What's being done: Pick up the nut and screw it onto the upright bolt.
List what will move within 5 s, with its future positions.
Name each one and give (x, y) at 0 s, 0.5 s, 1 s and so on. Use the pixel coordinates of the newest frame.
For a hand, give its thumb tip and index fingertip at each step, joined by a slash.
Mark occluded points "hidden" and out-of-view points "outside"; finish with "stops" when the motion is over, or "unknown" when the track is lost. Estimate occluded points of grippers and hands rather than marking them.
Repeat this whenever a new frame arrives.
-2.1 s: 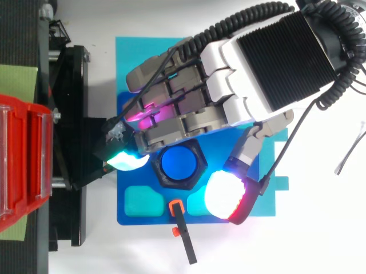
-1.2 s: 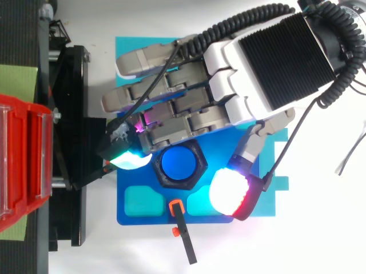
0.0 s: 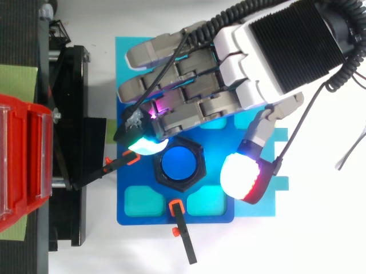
five-fingered robot hand: (238, 187)/(143, 145) (255, 154)/(158, 111) (257, 156)/(154, 112) (248, 185)/(137, 140) (240, 199)/(133, 154) (233, 199)/(133, 156) (227, 199)/(133, 157) (235, 178)/(142, 135) (240, 172)/(135, 129) (232, 198)/(124, 158) (226, 214)/(121, 174)

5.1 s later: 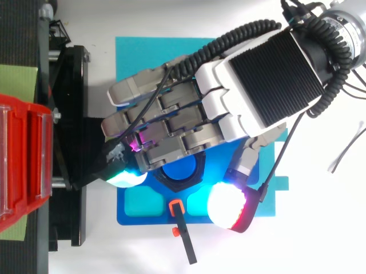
five-fingered robot hand: (225, 216)/(121, 176) (229, 201)/(134, 159) (236, 178)/(148, 135) (242, 154)/(156, 109) (246, 172)/(152, 128) (243, 186)/(145, 142) (238, 197)/(139, 153) (238, 194)/(139, 151) (248, 162)/(156, 120) (250, 154)/(160, 112) (237, 186)/(141, 143)

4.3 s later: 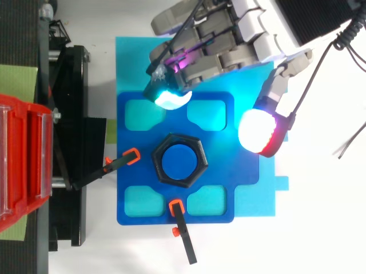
five-fingered robot hand: (256, 141)/(168, 100) (243, 173)/(149, 131) (229, 206)/(130, 162) (221, 218)/(123, 173) (222, 208)/(131, 163) (229, 191)/(143, 145) (236, 183)/(151, 136) (239, 197)/(135, 152) (229, 218)/(125, 172) (228, 214)/(131, 167) (229, 204)/(140, 157)

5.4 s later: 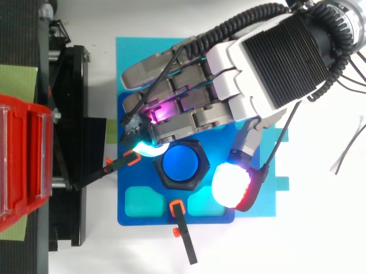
five-fingered robot hand: (230, 196)/(147, 148) (239, 184)/(152, 135) (249, 171)/(156, 121) (235, 200)/(124, 154) (220, 217)/(118, 169) (220, 209)/(130, 160) (226, 188)/(148, 141) (234, 166)/(166, 120) (232, 174)/(155, 130) (230, 183)/(144, 140) (229, 189)/(137, 146)

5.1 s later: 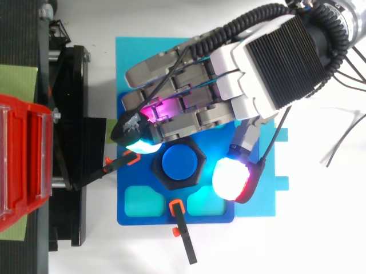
five-fingered robot hand: (230, 189)/(139, 144) (233, 174)/(158, 128) (243, 154)/(161, 107) (231, 172)/(141, 130) (219, 191)/(121, 153) (223, 186)/(130, 147) (232, 175)/(147, 134) (238, 168)/(157, 126) (241, 169)/(157, 126) (239, 187)/(136, 149) (235, 198)/(138, 158)

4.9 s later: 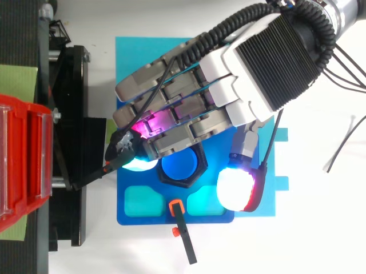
five-fingered robot hand: (235, 200)/(136, 162) (238, 187)/(151, 144) (247, 170)/(163, 127) (249, 173)/(150, 131) (244, 190)/(135, 154) (237, 190)/(135, 152) (238, 182)/(139, 143) (236, 179)/(143, 142) (239, 173)/(159, 132) (243, 169)/(161, 129) (238, 183)/(140, 146)

